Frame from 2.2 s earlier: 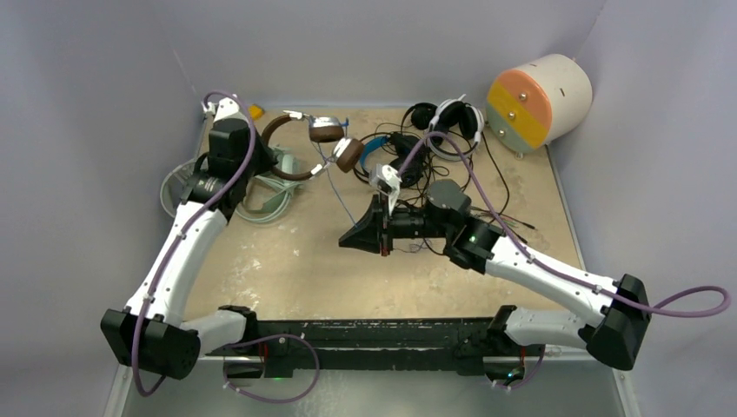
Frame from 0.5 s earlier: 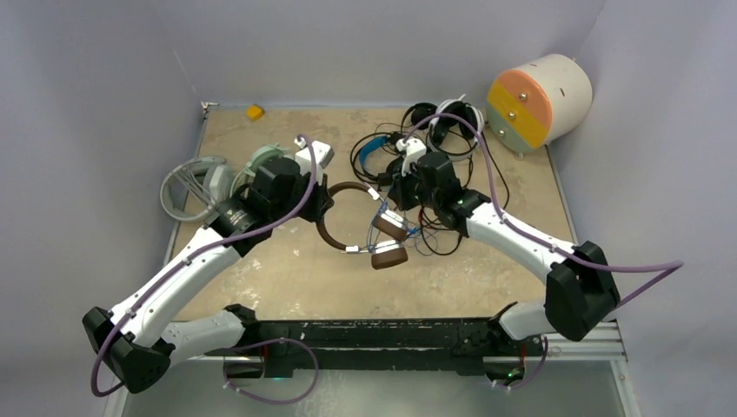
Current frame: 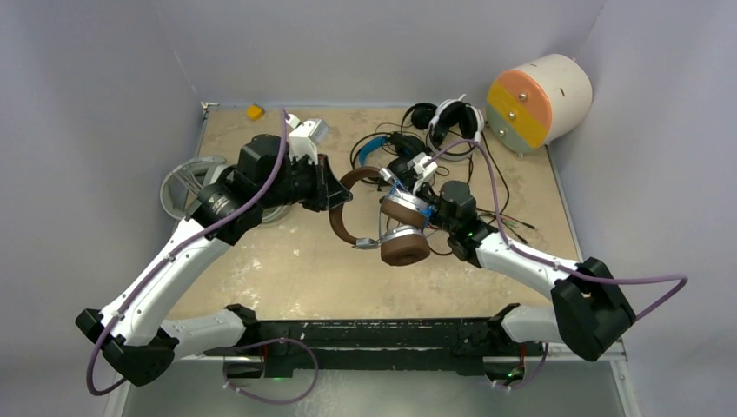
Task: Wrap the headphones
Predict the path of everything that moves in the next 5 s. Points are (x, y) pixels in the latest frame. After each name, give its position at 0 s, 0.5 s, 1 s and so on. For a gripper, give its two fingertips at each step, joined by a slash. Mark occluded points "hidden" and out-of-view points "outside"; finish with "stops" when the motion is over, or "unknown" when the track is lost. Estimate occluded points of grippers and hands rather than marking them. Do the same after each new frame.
brown headphones with blue cable: (381, 214) (382, 191) (370, 155) (354, 127) (334, 122) (319, 151) (336, 186) (340, 197) (344, 209) (351, 220) (366, 231)
robot's left gripper: (351, 195)/(352, 195) (348, 176)/(349, 176) (333, 146)/(334, 146) (317, 128)/(319, 128) (294, 135)/(296, 134) (273, 159)/(275, 158) (291, 177)/(293, 177) (300, 183)/(302, 183) (310, 185)/(312, 186) (325, 194)/(326, 195) (344, 205)/(345, 206)
robot's right gripper: (380, 198)/(381, 198) (376, 207)/(378, 205) (371, 221)/(373, 219) (353, 248)/(354, 246) (352, 263)/(353, 262) (349, 248)/(349, 248) (354, 230)/(354, 230) (363, 207)/(363, 207) (368, 194)/(368, 194) (380, 174)/(380, 174) (399, 182)/(399, 182)

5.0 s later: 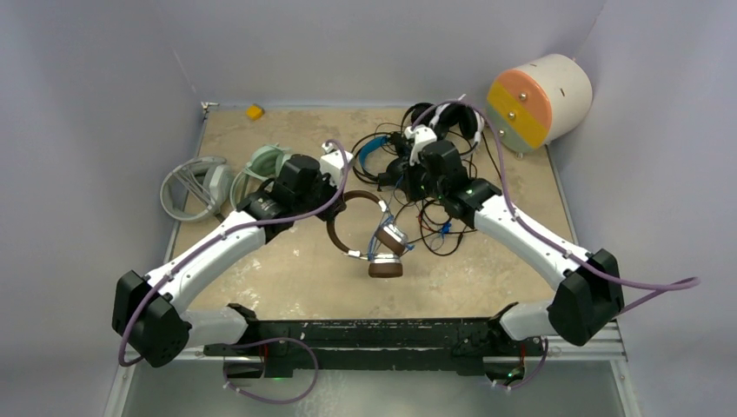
brown headphones with blue cable: (367, 232) (376, 202) (381, 180) (367, 145) (339, 121) (320, 147) (322, 174) (331, 193) (339, 210) (354, 209) (366, 193)
robot's left gripper: (344, 205)/(346, 206) (344, 187)/(345, 187) (353, 176)/(354, 176) (334, 151)/(336, 151) (305, 135)/(306, 134) (268, 160)/(270, 159) (281, 166)/(282, 166) (291, 171)/(292, 172) (307, 185)/(308, 186) (327, 191)/(329, 192) (339, 174)/(341, 175)
robot's right gripper: (400, 184)/(400, 184) (404, 201)/(404, 201) (390, 209)/(391, 208) (377, 216)/(379, 214) (350, 263)/(350, 261) (339, 240)/(339, 240) (351, 221)/(351, 221) (380, 186)/(380, 186) (394, 181)/(394, 181) (393, 192)/(393, 192) (381, 194)/(384, 191)

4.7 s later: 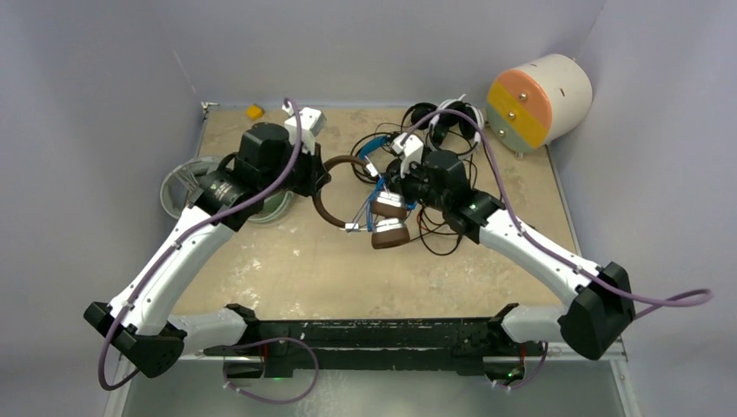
brown headphones with blue cable: (363, 200) (368, 187) (373, 176) (374, 174) (374, 173) (376, 173) (376, 173) (376, 169) (375, 164) (367, 171) (365, 182)
robot's left gripper: (331, 177)/(332, 178) (341, 166)/(342, 167) (335, 160)/(337, 160) (335, 159)/(337, 159) (337, 159)/(339, 159) (341, 160)/(342, 160) (342, 157)/(344, 157) (348, 159)/(349, 158) (333, 165)/(335, 164) (326, 172)/(328, 172) (324, 184)/(326, 184)
robot's right gripper: (383, 190)/(383, 190) (380, 202)/(390, 193) (375, 214)/(394, 192) (387, 216)/(409, 192) (383, 234)/(398, 203) (374, 215)/(386, 192) (376, 209)/(379, 203) (367, 244)/(367, 244) (368, 227)/(368, 227) (359, 205)/(359, 204) (363, 186)/(365, 187)

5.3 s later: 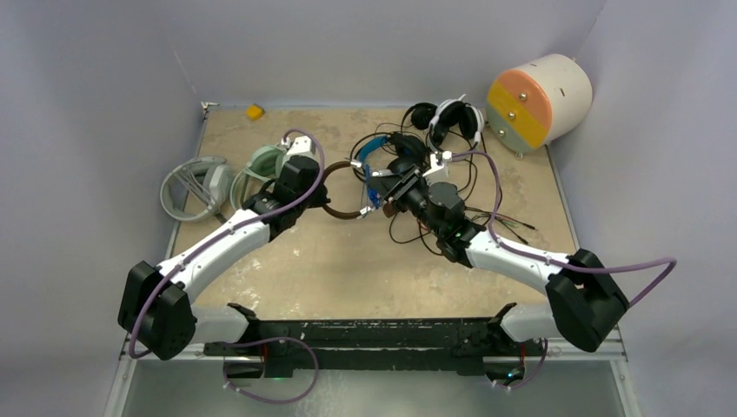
brown headphones with blue cable: (364, 190) (365, 196) (368, 195) (372, 199) (372, 202) (369, 205) (370, 207) (376, 205) (381, 204) (372, 204) (355, 205)
robot's left gripper: (325, 190)/(326, 190) (327, 197)/(328, 197) (330, 198)/(332, 198) (336, 203)/(338, 202) (335, 202)/(337, 202) (334, 205)/(336, 205) (326, 203)/(328, 203) (331, 191)/(333, 191) (341, 202)/(343, 202) (337, 204)/(338, 204) (318, 209)/(319, 209)
robot's right gripper: (369, 178)/(373, 182) (372, 175)/(377, 181) (374, 158)/(383, 176) (378, 158)/(385, 177) (381, 163)/(381, 182) (384, 173)/(383, 189) (382, 172)/(380, 194) (380, 161)/(377, 186) (383, 150)/(379, 179) (389, 138)/(393, 166) (407, 142)/(426, 160)

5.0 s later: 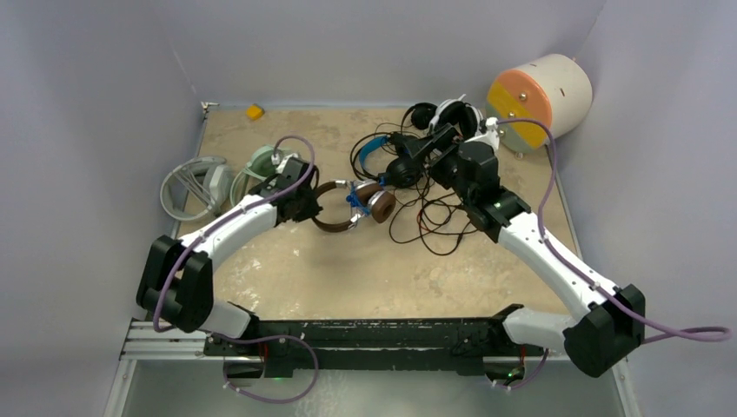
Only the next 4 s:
brown headphones with blue cable: (354, 205) (316, 218) (284, 223) (281, 198) (284, 180) stops
mint green headphones: (266, 183) (266, 182) (267, 179) (268, 158) (267, 137) stops
robot's left gripper: (315, 212)/(316, 212) (275, 237)/(277, 236) (257, 252)/(258, 251) (261, 227)/(262, 225) (260, 209)/(271, 190) (274, 199)/(300, 185) (255, 193)/(289, 191) (238, 199)/(270, 194) (244, 194)/(276, 193)
robot's right gripper: (409, 143)/(429, 160) (431, 157)/(455, 172) (432, 162)/(460, 175) (434, 167)/(466, 175) (438, 165)/(471, 173) (443, 180)/(478, 181) (468, 197)/(500, 201) (491, 185)/(522, 191) (469, 198)/(499, 197)

